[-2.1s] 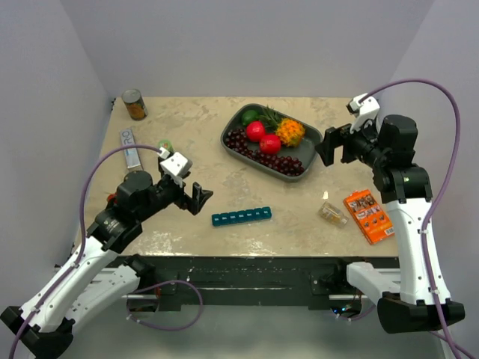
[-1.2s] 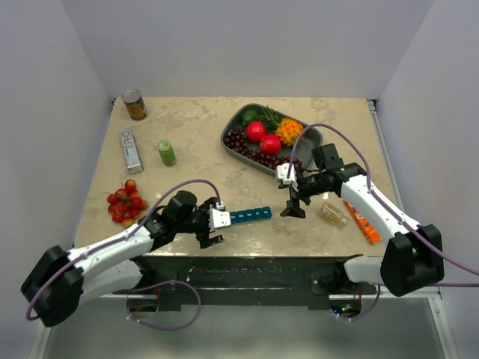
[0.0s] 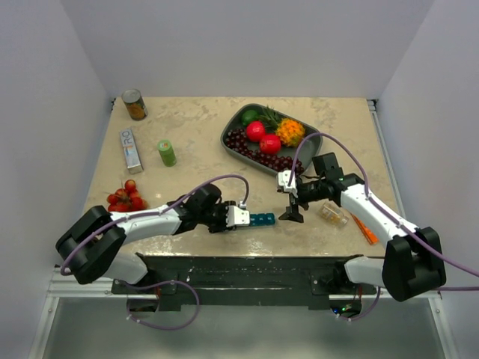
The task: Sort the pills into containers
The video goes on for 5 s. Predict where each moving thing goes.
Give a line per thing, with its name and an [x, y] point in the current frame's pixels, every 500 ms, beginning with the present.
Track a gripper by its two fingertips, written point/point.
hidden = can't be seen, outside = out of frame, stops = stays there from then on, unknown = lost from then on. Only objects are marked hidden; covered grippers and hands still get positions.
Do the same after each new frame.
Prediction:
robot's right gripper: [279, 217]/[277, 192] [272, 227]/[267, 202] [269, 227]/[266, 212] [266, 222]/[264, 212] [265, 218]/[264, 208] [268, 219]/[267, 200] [268, 230]/[264, 210] [267, 224]/[266, 211] [267, 218]/[267, 207] [266, 216]/[268, 205] [265, 203]/[268, 194]

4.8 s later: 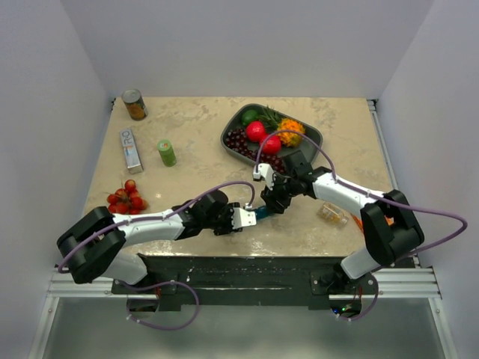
robot's left gripper: [234, 216]/[235, 228] [237, 222]/[237, 233] [237, 222]/[238, 233] [237, 222]/[238, 233] [237, 222]/[238, 233] [238, 220]/[238, 231] [239, 218]/[239, 229] [239, 218]/[240, 229] [239, 217]/[240, 228] [236, 211]/[239, 228] [236, 192]/[242, 216]
robot's right gripper: [267, 210]/[270, 200] [266, 200]/[270, 191] [272, 196]/[278, 182] [270, 217]/[270, 199] [267, 203]/[270, 192] [271, 204]/[275, 190] [274, 211]/[275, 194] [269, 207]/[272, 194] [268, 207]/[273, 194] [280, 200]/[284, 181] [299, 199]/[307, 179]

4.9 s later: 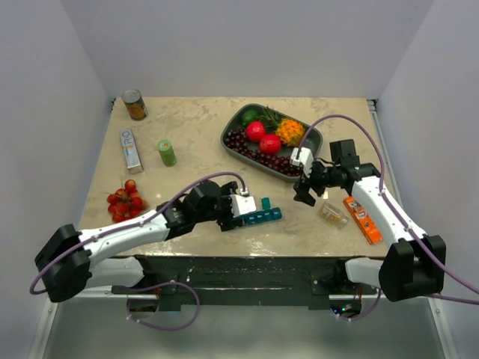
clear pill bottle: [333, 215] [333, 215] [333, 215] [333, 215] [333, 215] [333, 215] [331, 207] [328, 194] [309, 173] [301, 178] [296, 171]
robot's left gripper: [237, 195]/[243, 218] [222, 191]/[233, 218] [217, 190]/[229, 216] [215, 189]/[228, 215] [215, 188]/[227, 215] [214, 188]/[227, 215] [213, 187]/[226, 213] [212, 185]/[228, 209] [251, 181]/[265, 202] [260, 178]/[273, 190] [259, 180]/[273, 195]
robot's right gripper: [295, 198]/[302, 178] [318, 207]/[329, 189] [325, 210]/[338, 193] [329, 211]/[343, 195] [328, 218]/[339, 203] [327, 222]/[337, 211] [324, 218]/[332, 211] [322, 201]/[330, 194] [305, 177]/[311, 171] [297, 182]/[301, 175] [293, 173]/[296, 168]

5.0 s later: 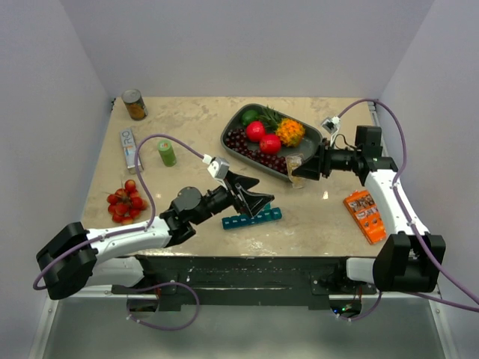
clear pill bottle: [296, 171] [296, 169] [296, 168] [296, 167] [292, 169] [282, 182] [276, 205] stops
robot's left gripper: [259, 180]/[274, 195] [272, 178]/[289, 195] [284, 173]/[306, 184] [285, 170]/[307, 178] [291, 169]/[305, 174] [271, 181]/[281, 188] [272, 209]/[275, 218] [273, 210]/[276, 218] [269, 207]/[272, 215] [238, 167]/[250, 183] [218, 177]/[231, 201]
robot's right gripper: [293, 172]/[296, 168] [292, 164]/[297, 167] [293, 162]/[298, 166] [292, 164]/[297, 169] [292, 163]/[298, 169] [294, 177]/[305, 165] [285, 218]/[275, 188] [282, 222]/[274, 201] [276, 216]/[271, 200] [279, 216]/[276, 200] [282, 217]/[279, 201]

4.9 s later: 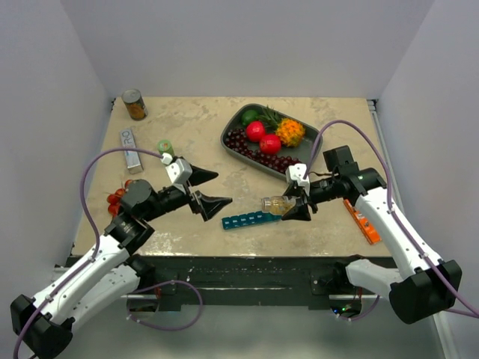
robot's left gripper: [218, 174]/[231, 197] [222, 185]/[231, 214] [227, 186]/[234, 215] [231, 189]/[236, 218] [233, 192]/[238, 221] [234, 195]/[238, 224] [234, 195]/[238, 224] [235, 197]/[238, 226] [241, 201]/[242, 230] [262, 199]/[263, 226] [265, 199]/[267, 221]

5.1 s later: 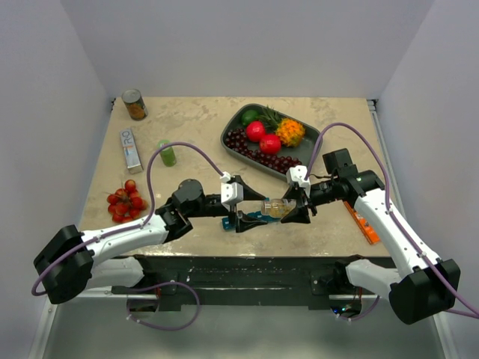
clear pill bottle: [278, 208] [278, 208] [279, 209] [280, 204] [279, 204] [279, 199] [281, 193] stops
robot's left gripper: [266, 198]/[268, 221] [268, 202]/[269, 214] [269, 201]/[271, 213] [273, 193]/[276, 205] [271, 196]/[274, 208] [251, 174]/[259, 198] [253, 176]/[258, 203] [266, 173]/[270, 199] [277, 187]/[277, 200] [275, 187]/[278, 195] [270, 191]/[278, 186]
robot's right gripper: [281, 219]/[279, 204] [281, 221]/[279, 205] [281, 223]/[279, 204] [280, 222]/[277, 200] [278, 217]/[276, 203] [276, 217]/[274, 203] [280, 200]/[278, 188] [280, 207]/[278, 194] [280, 210]/[278, 196] [280, 208]/[279, 194] [280, 206]/[280, 192]

